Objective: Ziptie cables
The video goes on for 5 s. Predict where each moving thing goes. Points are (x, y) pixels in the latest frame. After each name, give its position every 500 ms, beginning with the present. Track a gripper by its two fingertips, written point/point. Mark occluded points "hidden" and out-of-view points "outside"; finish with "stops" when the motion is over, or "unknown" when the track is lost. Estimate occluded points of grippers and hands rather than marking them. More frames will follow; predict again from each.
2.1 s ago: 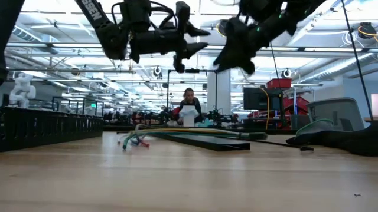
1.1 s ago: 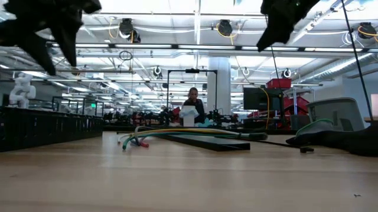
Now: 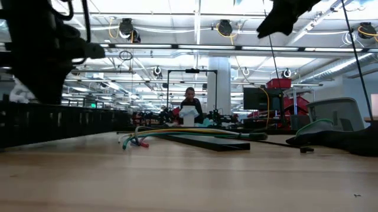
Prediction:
black slotted cable duct: (56, 122) (90, 90) (126, 83) (151, 92) (166, 99) (167, 118) (168, 134) stops
multicolored cable bundle: (189, 134) (189, 134) (189, 134) (189, 134) (189, 134) (189, 134) (189, 134) (189, 134) (189, 134) (189, 134) (195, 124)
robot's left gripper: (55, 112)/(56, 111) (104, 66)/(103, 66) (115, 72)/(115, 72) (145, 92)/(145, 92) (150, 94)/(150, 94) (176, 87)/(175, 74) (177, 44)/(180, 39) (147, 80)/(149, 76) (144, 83)/(146, 79) stops
robot's right gripper: (256, 31)/(257, 37) (279, 18)/(283, 25) (284, 25)/(290, 32) (284, 25)/(288, 30) (284, 25)/(288, 30) (284, 24)/(288, 30) (276, 71)/(277, 76) (259, 109)/(261, 110) (256, 140)/(259, 138) (241, 145)/(246, 143) (253, 147)/(254, 147)

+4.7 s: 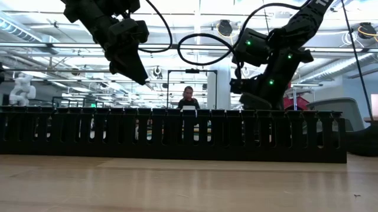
multicolored cable bundle: (189, 134) (198, 118) (193, 90) (177, 58) (170, 46) (168, 44) (170, 42) (169, 39) (179, 29) (185, 25) (188, 19)
robot's left gripper: (144, 83)/(146, 79) (142, 84)/(144, 79) (172, 58)/(175, 52) (183, 21)/(184, 11) (186, 9)/outside (187, 13)/outside (187, 5)/outside (189, 8)/outside (186, 9)/outside (190, 22)/(189, 9) (192, 22)/(193, 9)
robot's right gripper: (250, 148)/(252, 146) (260, 135)/(260, 135) (236, 71)/(236, 71) (223, 25)/(223, 25) (217, 12)/(217, 12) (214, 7)/(214, 7) (215, 8)/(215, 8) (211, 3)/(211, 3) (219, 3)/(219, 3) outside outside

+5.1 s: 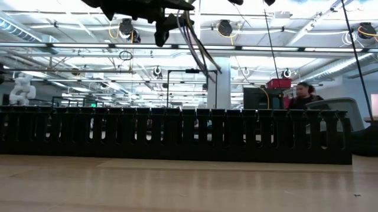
multicolored cable bundle: (189, 17) (193, 16) (196, 10) (200, 8) (203, 6) (203, 2) (203, 1) (203, 0) (202, 0) stops
robot's left gripper: (193, 22)/(194, 9) (201, 27)/(204, 16) (204, 20)/(206, 9) (206, 11)/outside (212, 10)/outside (208, 8)/outside (206, 8)/outside (204, 7)/outside (209, 9)/outside (207, 8)/outside (205, 10)/(209, 1)

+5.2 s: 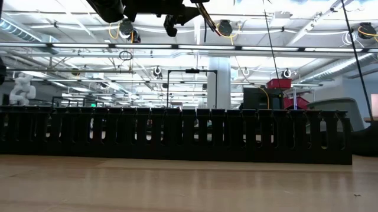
multicolored cable bundle: (199, 0) (199, 0) (200, 1) (201, 3) (202, 4) (206, 5) (206, 4) (204, 5) (204, 5) (201, 4) (199, 3)
robot's left gripper: (204, 9)/outside (207, 7)/(207, 6) (194, 20)/(194, 19) (195, 22)/(197, 18) (193, 24)/(199, 15) (192, 22)/(197, 11) (202, 16)/(206, 3) (196, 22)/(201, 10) (198, 15)/(202, 2) (200, 18)/(204, 6) (198, 21)/(204, 11)

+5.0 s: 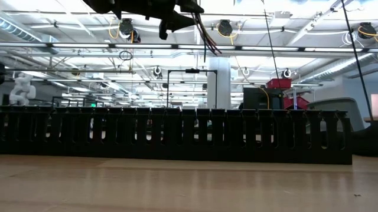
multicolored cable bundle: (199, 3) (206, 2) (204, 3) (211, 4) (211, 3) (207, 2) (209, 1) (210, 2) (205, 2) (199, 0) (201, 0)
robot's left gripper: (198, 21)/(204, 11) (196, 24)/(202, 15) (201, 11)/outside (203, 16)/(206, 4) (203, 6)/outside (201, 9)/outside (203, 7)/outside outside outside (202, 2)/outside (205, 9)/outside

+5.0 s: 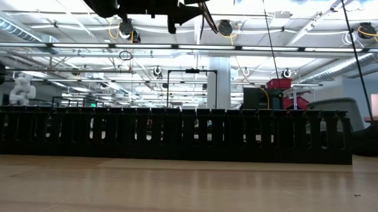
robot's left gripper: (205, 9)/outside (206, 9)/outside (196, 16)/(202, 8) (192, 21)/(198, 15) (193, 16)/(199, 7) (199, 7)/outside (202, 4)/outside (197, 14)/(203, 6) (198, 9)/outside (201, 5)/outside (206, 11)/(212, 3)

